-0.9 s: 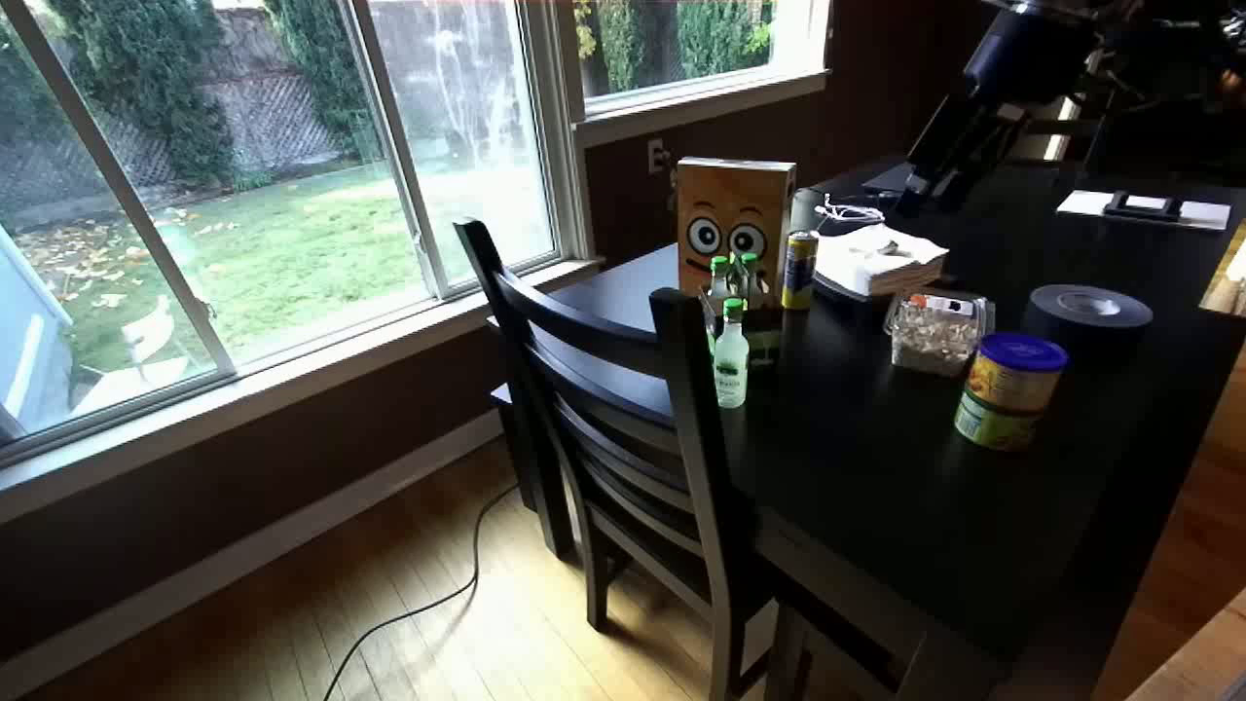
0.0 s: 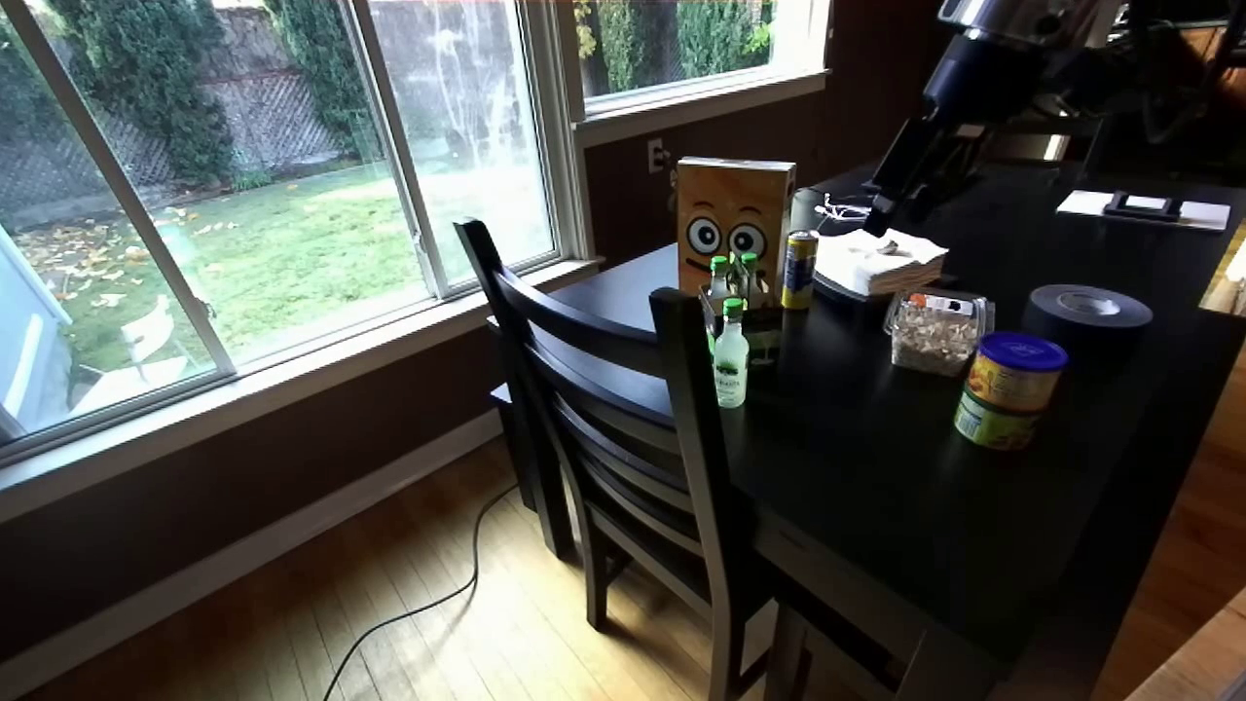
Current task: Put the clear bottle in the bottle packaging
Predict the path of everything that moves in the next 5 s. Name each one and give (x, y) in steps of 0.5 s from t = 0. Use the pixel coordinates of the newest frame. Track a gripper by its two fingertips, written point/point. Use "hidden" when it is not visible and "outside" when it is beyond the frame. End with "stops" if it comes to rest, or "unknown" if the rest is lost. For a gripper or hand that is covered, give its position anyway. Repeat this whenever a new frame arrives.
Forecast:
clear bottle with green cap: (730, 358) (730, 358) (730, 358) (730, 358) (730, 358) (730, 358) (731, 358) (732, 358) (730, 333) (729, 286) (724, 259)
gripper: (913, 224)/(875, 234) (851, 247)/(815, 262) (791, 262)/(753, 278) (766, 283)/(733, 298) (751, 296)/(725, 309) (747, 304)/(725, 316) (741, 302)/(721, 314) (738, 311)/(728, 319) (739, 289)/(728, 296) (742, 232)/(730, 238) (739, 203)/(726, 209)

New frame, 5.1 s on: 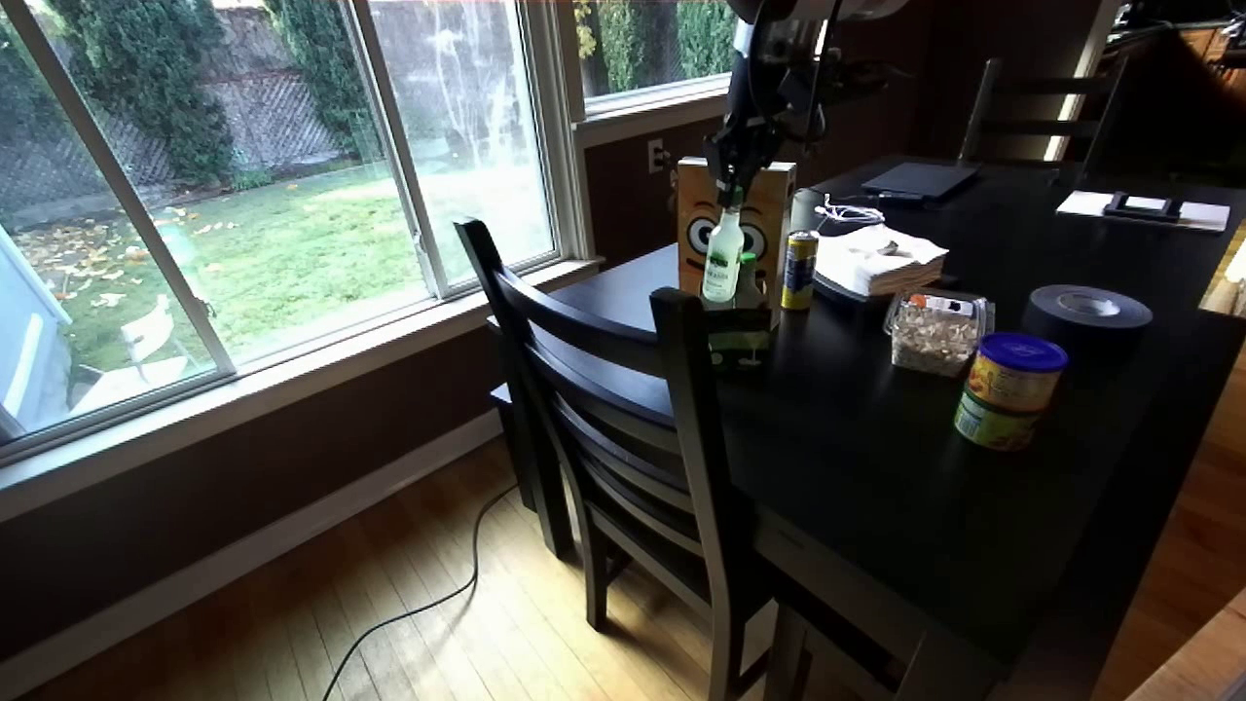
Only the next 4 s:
clear bottle with green cap: (722, 253) (724, 264) (725, 276) (726, 288) (726, 301) (728, 318) stops
gripper: (739, 200)/(725, 205) (740, 210)/(726, 215) (734, 212)/(720, 217) (735, 226)/(721, 231) (737, 249)/(724, 254) (738, 272)/(725, 277) (743, 262)/(717, 272) (772, 242)/(729, 254) (868, 242)/(813, 261)

